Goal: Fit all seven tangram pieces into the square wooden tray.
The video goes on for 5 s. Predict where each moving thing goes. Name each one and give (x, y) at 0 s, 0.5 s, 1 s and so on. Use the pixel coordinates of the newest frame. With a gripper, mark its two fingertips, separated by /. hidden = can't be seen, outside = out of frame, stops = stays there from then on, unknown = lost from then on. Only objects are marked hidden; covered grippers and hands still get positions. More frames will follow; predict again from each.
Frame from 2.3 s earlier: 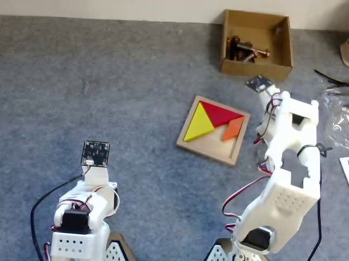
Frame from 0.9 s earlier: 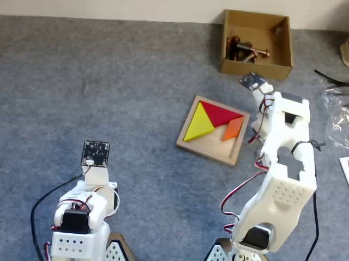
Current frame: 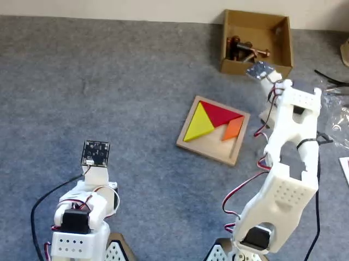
right gripper: (273, 133)/(282, 126) (252, 133)/(261, 128) (230, 134)/(240, 129) (212, 135)/(223, 130) (210, 136)/(221, 132) (209, 138)/(220, 133) (208, 139)/(220, 134) (208, 138)/(222, 133) (211, 136)/(225, 133) (217, 135)/(229, 132) (223, 132)/(234, 129)

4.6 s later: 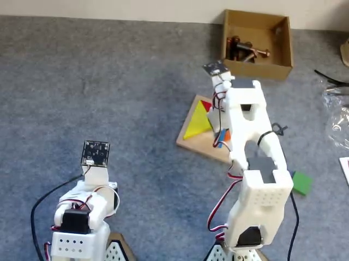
right gripper: (218, 134)/(230, 132) (224, 131)/(235, 129) (220, 132)/(231, 129) (208, 137)/(218, 132) (205, 143)/(215, 136) (210, 141)/(220, 135) (217, 137)/(226, 133) (229, 137)/(238, 133) (268, 129)/(277, 126) (297, 147)/(306, 142) (309, 172)/(317, 163)

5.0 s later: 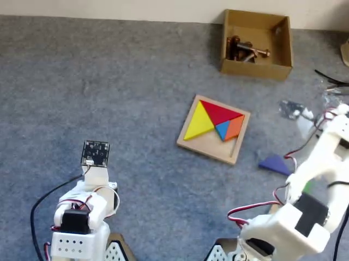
green square: (300, 183) (300, 183) (300, 179) (300, 173) (300, 169) (302, 170) (302, 170) hidden hidden hidden (289, 184)
purple triangle: (275, 165) (275, 165) (275, 164) (275, 163) (275, 163) (275, 163) (274, 163) (271, 164) (269, 165) stops
right gripper: (309, 172)/(317, 163) (306, 185)/(318, 171) (303, 185)/(314, 168) (302, 181)/(313, 163) (302, 177)/(313, 160) (303, 177)/(313, 160) (301, 176)/(312, 161) (296, 178)/(307, 162) (291, 180)/(302, 163) (290, 183)/(300, 165) (292, 190)/(302, 171)

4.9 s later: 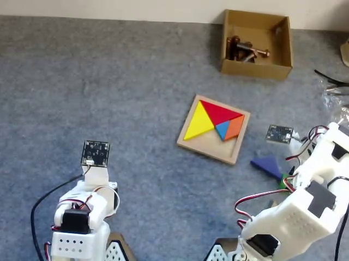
green square: (290, 184) (289, 184) (288, 184) (287, 185) (284, 188) (272, 188) (245, 168) (225, 151) (216, 144) (211, 142) (209, 142)
right gripper: (293, 189)/(303, 170) (290, 191)/(300, 173) (288, 192)/(298, 175) (285, 192)/(296, 177) (280, 194)/(292, 180) (266, 193)/(280, 181) (237, 172)/(253, 162) (216, 155)/(233, 147) (207, 147)/(224, 141) (202, 144)/(220, 138) (199, 145)/(218, 138)

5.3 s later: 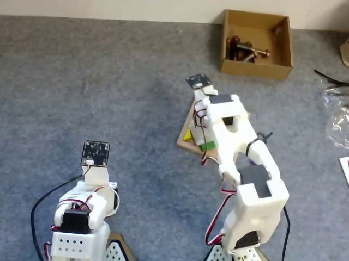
green square: (208, 142) (208, 140) (209, 139) (210, 139) (213, 138) (214, 138) (215, 138) (215, 138) (216, 138) (216, 136) (216, 133)
large yellow triangle: (199, 123) (199, 123) (199, 123) (201, 122) (202, 122) (202, 122) hidden (202, 122) (202, 122) (203, 120) (204, 116)
right gripper: (198, 145)/(216, 139) (199, 143)/(218, 136) (199, 143)/(218, 136) (201, 141)/(220, 135) (203, 137)/(221, 132) (206, 139)/(220, 133) (199, 142)/(212, 136) (198, 143)/(208, 138) (200, 144)/(210, 139) (201, 140)/(210, 136) (201, 133)/(210, 129)

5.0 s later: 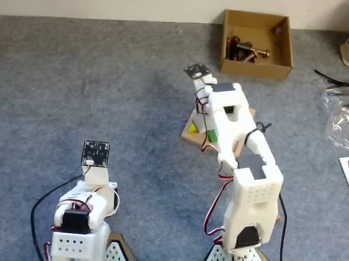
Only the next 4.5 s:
right gripper: (201, 133)/(210, 129) (205, 130)/(214, 126) (231, 129)/(240, 126) (257, 144)/(266, 138) (266, 157)/(276, 147) (270, 166)/(281, 153) (273, 169)/(283, 155) (270, 171)/(279, 157) (268, 172)/(275, 159) (268, 172)/(275, 159)

